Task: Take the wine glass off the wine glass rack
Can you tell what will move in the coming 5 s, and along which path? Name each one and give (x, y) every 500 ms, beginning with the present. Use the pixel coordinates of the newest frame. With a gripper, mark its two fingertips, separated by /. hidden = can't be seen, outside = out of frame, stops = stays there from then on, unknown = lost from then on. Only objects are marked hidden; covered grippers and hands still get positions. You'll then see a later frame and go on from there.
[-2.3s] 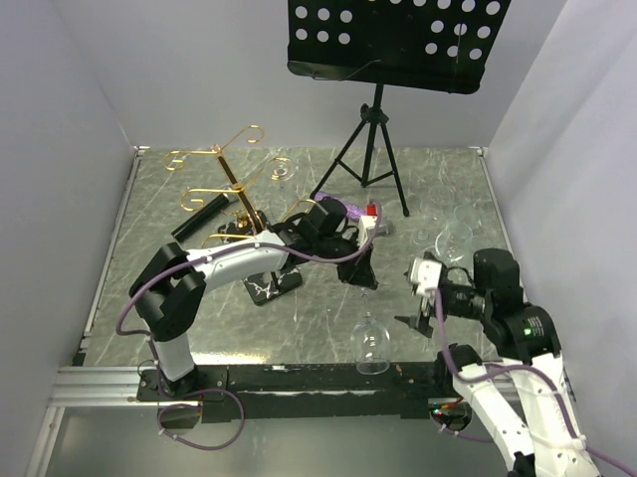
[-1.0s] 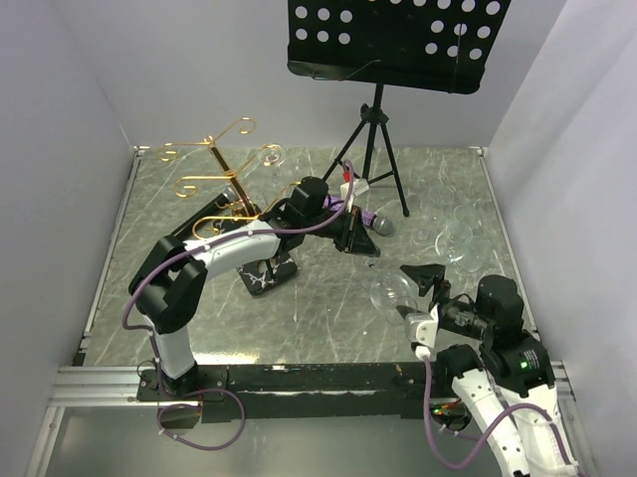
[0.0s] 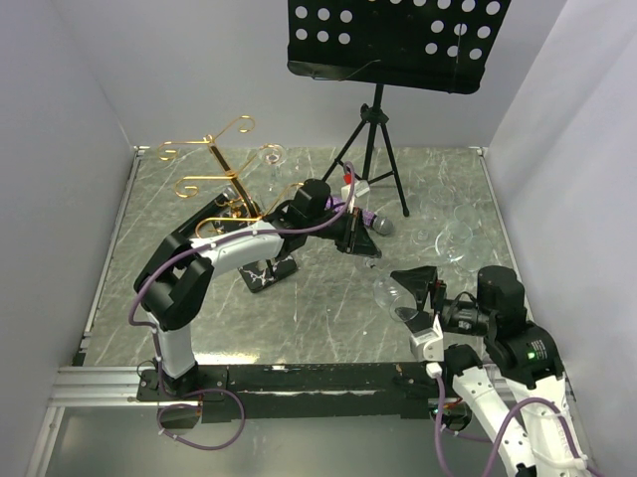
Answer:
clear wine glass: (388, 286) (389, 287) (390, 287) (394, 282) (395, 270) (402, 255) (404, 238) (401, 234) stops
robot's left gripper: (380, 254)/(380, 254) (380, 255)/(380, 255) (377, 252)/(384, 256) (374, 232)/(389, 241) (374, 208)/(387, 220) (372, 205)/(385, 218) (372, 205)/(385, 219) (370, 204)/(384, 219) (369, 203)/(383, 218) (372, 197)/(383, 219) (304, 141)/(324, 181)
robot's right gripper: (393, 308)/(389, 274) (391, 310)/(384, 278) (388, 309)/(380, 279) (392, 305)/(389, 269) (384, 277)/(393, 245) (392, 252)/(406, 227) (396, 230)/(413, 209) (391, 225)/(409, 206) (390, 221)/(412, 200) (397, 202)/(424, 182) (377, 212)/(402, 182)

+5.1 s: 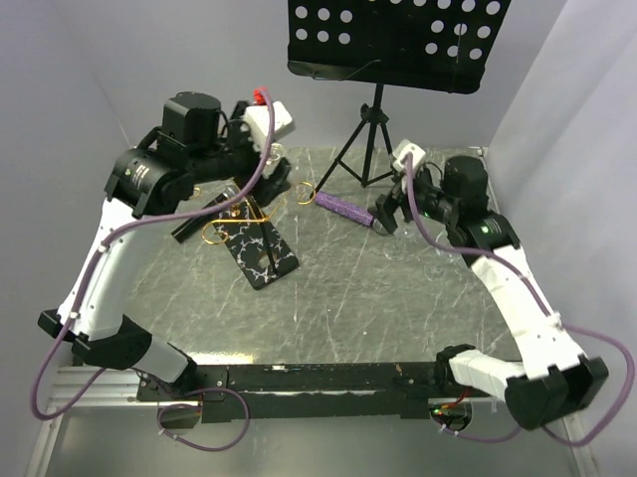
slender clear wine glass: (276, 179) (276, 179) (276, 179) (273, 184) (270, 186) (268, 188) stops
gold glass rack with black marbled base: (238, 202) (238, 202) (238, 202) (232, 202) (229, 201) (226, 201) stops
robot's left gripper: (266, 147)/(291, 184) (219, 207)/(243, 238) (204, 209)/(230, 239) (172, 202)/(202, 229) (145, 192)/(179, 215) (149, 216)/(182, 239) (142, 218)/(180, 238) (141, 211)/(180, 231) (143, 207)/(182, 226) stops
robot's right gripper: (368, 208)/(392, 179) (331, 167)/(352, 148) (311, 174)/(330, 154) (304, 193)/(323, 172) (297, 212)/(315, 184) (287, 206)/(298, 185) (273, 206)/(277, 190) (253, 198)/(258, 185) (253, 193)/(258, 183) (255, 192)/(261, 180) (256, 191)/(262, 178)

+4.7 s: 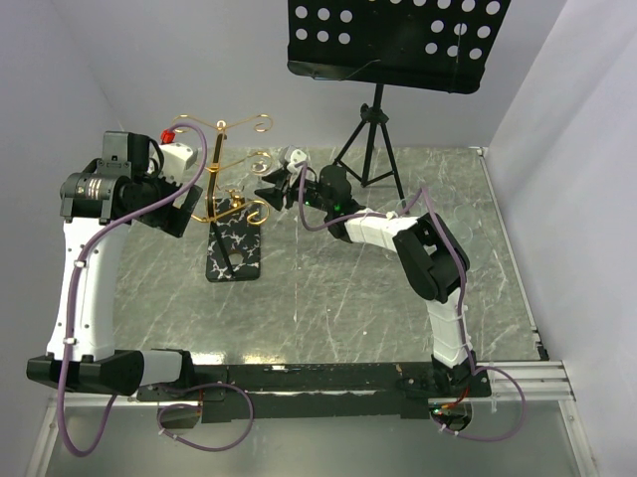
slender clear wine glass: (266, 190) (266, 190) (265, 190) (265, 188) (265, 179) (259, 183) (253, 195) (263, 203) (298, 186) (317, 181) (317, 193)
robot's left gripper: (145, 207)/(184, 225) (146, 207)/(184, 225) (146, 207)/(185, 225) (147, 208)/(185, 227) (149, 209)/(186, 227) (150, 210)/(188, 229) (153, 212)/(190, 230) (158, 197)/(195, 216) (175, 165)/(211, 190) (242, 170)/(263, 210) (285, 216)/(283, 251)
robot's right gripper: (255, 191)/(262, 178) (256, 188)/(261, 180) (258, 182)/(259, 181) (258, 178)/(259, 176) (260, 166)/(261, 164) (253, 173)/(254, 171) (248, 191)/(248, 189) (257, 199)/(258, 196) (291, 179)/(292, 178) (308, 168)/(310, 168) (306, 179)/(307, 180)

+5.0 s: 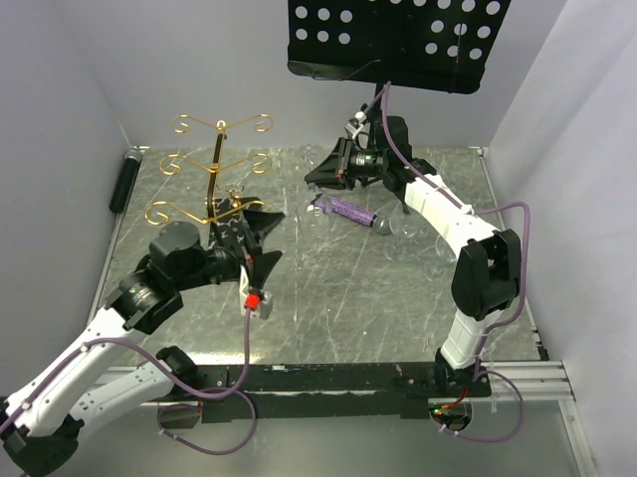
slender clear wine glass: (317, 194) (321, 204) (323, 208) (323, 208) (323, 208) (324, 209) (326, 206) (337, 215) (357, 231) (370, 237) (370, 239)
robot's left gripper: (285, 216)/(283, 251) (315, 223)/(308, 250) (328, 217)/(320, 243) (329, 211)/(321, 236) (329, 211)/(322, 233) (328, 209)/(323, 233) (334, 193)/(334, 222) (348, 206)/(352, 239) (364, 220)/(372, 249) (369, 219)/(378, 245) (373, 217)/(383, 243)
robot's right gripper: (306, 179)/(307, 180) (311, 195)/(313, 197) (314, 196)/(315, 198) (315, 196)/(316, 198) (316, 195)/(317, 198) (320, 173)/(335, 198) (336, 165)/(353, 182) (367, 165)/(388, 171) (376, 169)/(399, 175) (380, 169)/(402, 175) (382, 169)/(404, 176)

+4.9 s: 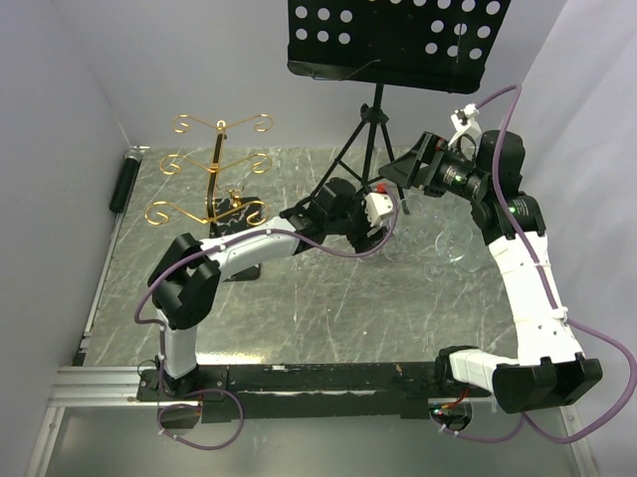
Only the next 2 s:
robot's left gripper: (373, 217)/(383, 243) (375, 217)/(385, 243) (376, 217)/(386, 243) (376, 211)/(389, 242) (369, 190)/(383, 226)
robot's right gripper: (381, 169)/(404, 176) (382, 169)/(404, 176) (382, 169)/(404, 177) (382, 169)/(404, 177) (402, 165)/(433, 168)

